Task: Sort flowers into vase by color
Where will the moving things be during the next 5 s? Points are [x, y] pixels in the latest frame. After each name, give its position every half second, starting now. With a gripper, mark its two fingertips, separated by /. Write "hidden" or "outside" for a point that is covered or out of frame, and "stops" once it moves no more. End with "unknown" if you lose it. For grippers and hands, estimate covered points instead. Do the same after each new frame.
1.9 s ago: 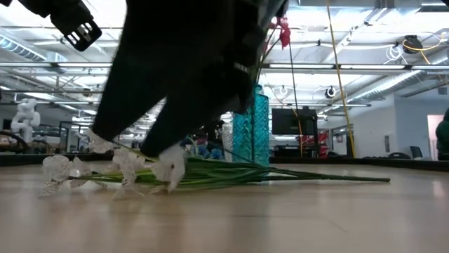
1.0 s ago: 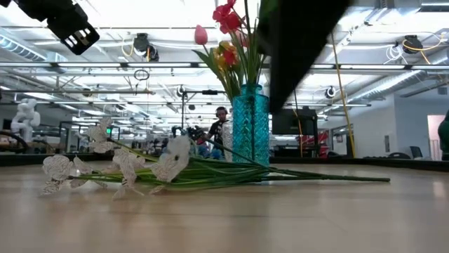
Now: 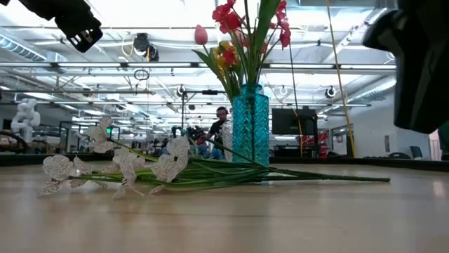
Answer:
white flower bunch: [175, 171] [175, 171] [175, 171] [172, 171] [187, 166] [237, 100] [339, 56] [308, 69] [293, 46] [276, 30] [265, 25]
teal glass vase: [250, 131] [250, 131] [250, 131] [246, 131] [241, 131] stops
robot's left gripper: [99, 27]/[88, 13] [118, 38]/[112, 28] [119, 39]/[114, 29] [116, 41]/[111, 31] [106, 47]/[99, 37] [101, 52]/[94, 43] [101, 52]/[94, 42] [115, 42]/[109, 34] [127, 36]/[125, 30] [131, 30]/[133, 24] [134, 29]/[134, 23]
robot's right gripper: [418, 132]/[403, 129] [406, 129]/[401, 131] [321, 126]/[309, 127] [282, 166]/[274, 162] [285, 203]/[281, 200] [315, 113]/[315, 113] [445, 63]/[445, 63] [317, 84]/[317, 84] [291, 54]/[291, 54] [272, 40]/[272, 40] [257, 30]/[257, 30]

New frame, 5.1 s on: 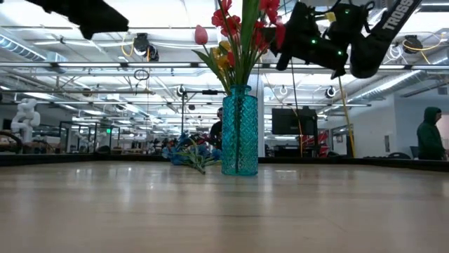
white flower bunch: [263, 25] [255, 30] [251, 38] [248, 55] [244, 74] stops
robot's left gripper: [129, 28]/[128, 23] [106, 18]/[105, 11] [106, 17]/[105, 10] [106, 17]/[105, 10] [106, 17]/[105, 10] [106, 17]/[105, 10] [106, 18]/[106, 11] [106, 19]/[106, 12] [118, 27]/[120, 20] [149, 60]/[155, 53] [175, 112]/[183, 106]
robot's right gripper: [253, 31]/[253, 31] [243, 48]/[243, 48] [244, 44]/[244, 44] [236, 64]/[236, 64] [231, 87]/[231, 87] [231, 89]/[231, 90] [232, 87]/[233, 91] [250, 81]/[251, 89] [285, 72]/[288, 79] [321, 108]/[327, 112] [322, 114]/[328, 117]

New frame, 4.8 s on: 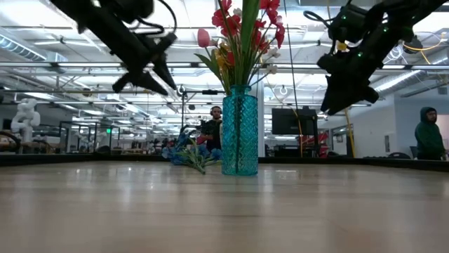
blue flower bunch: [192, 153] [192, 153] [187, 157] [152, 156] [125, 156] [125, 156] [125, 156] [126, 156] [127, 156] [129, 154] [131, 152]
robot's left gripper: [167, 92]/[174, 86] [188, 135]/[197, 130] [177, 164]/[187, 162] [161, 164]/[162, 164] [116, 132]/[117, 132] [104, 129]/[112, 130] [89, 146]/[100, 148] [85, 162]/[96, 165] [93, 165]/[98, 166] [92, 165]/[93, 165] [96, 164]/[96, 164]
robot's right gripper: [321, 111]/[327, 115] [324, 115]/[330, 117] [324, 115]/[330, 117] [324, 115]/[330, 117] [324, 115]/[330, 117] [324, 115]/[330, 117] [324, 115]/[330, 117] [324, 115]/[330, 117] [324, 115]/[330, 117] [324, 115]/[330, 117] [333, 120]/[339, 122]

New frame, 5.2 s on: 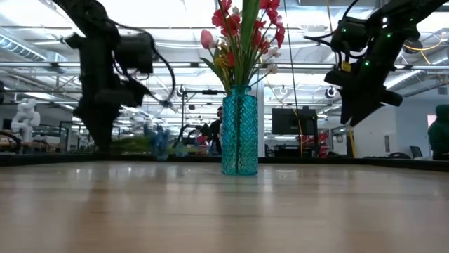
blue flower bunch: [130, 143] [132, 58] hidden [171, 4] [178, 5] [191, 9] [202, 11] [214, 13] [221, 14] [223, 13] [225, 15]
robot's left gripper: [104, 149]/[104, 149] [122, 73]/[123, 72] outside outside outside [181, 10]/[181, 10] [212, 7]/[212, 6] [224, 22]/[224, 21] [226, 8]/[226, 7] [226, 7]/[226, 6] [223, 15]/[223, 15]

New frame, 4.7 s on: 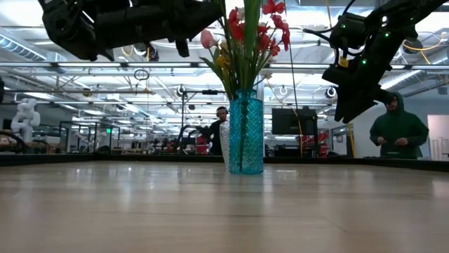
blue flower bunch: [223, 13] [226, 17] [229, 21] [230, 37] [230, 51] [231, 58] [233, 62] [234, 65] stops
teal glass vase: [246, 134] [246, 134] [246, 134] [237, 133] [230, 131] [230, 131] [234, 131] stops
red flower bunch: [252, 60] [252, 60] [252, 60] [240, 59] [234, 57] stops
robot's left gripper: [224, 9]/[224, 9] [224, 17]/[224, 17] [232, 17]/[232, 16] [235, 35]/[235, 34] [233, 56]/[233, 55] [237, 72]/[237, 71] [237, 73]/[237, 71] [236, 75]/[235, 68] [222, 72]/[220, 64] [185, 46]/[181, 37] [162, 23]/[159, 15]
robot's right gripper: [336, 121]/[343, 123] [336, 121]/[343, 123] [336, 121]/[343, 123] [336, 121]/[343, 123] [336, 121]/[343, 123] [336, 121]/[343, 123] [336, 121]/[343, 123] [336, 121]/[343, 123] [336, 121]/[343, 123] [336, 121]/[342, 122] [343, 77]/[343, 77]

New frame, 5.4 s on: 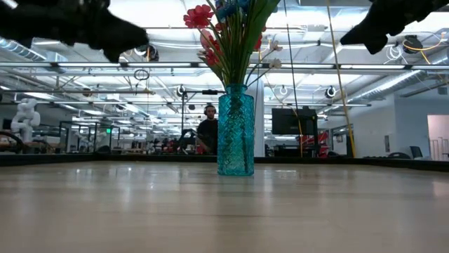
robot's left gripper: [149, 39]/[146, 31] [132, 47]/[126, 39] [111, 37]/[100, 27] [109, 59]/[99, 50] stops
robot's right gripper: [340, 43]/[340, 43] [340, 43]/[340, 43] [342, 46]/[342, 46] [343, 48]/[343, 48] [331, 85]/[331, 85] [343, 68]/[343, 68] [347, 71]/[347, 71] stops

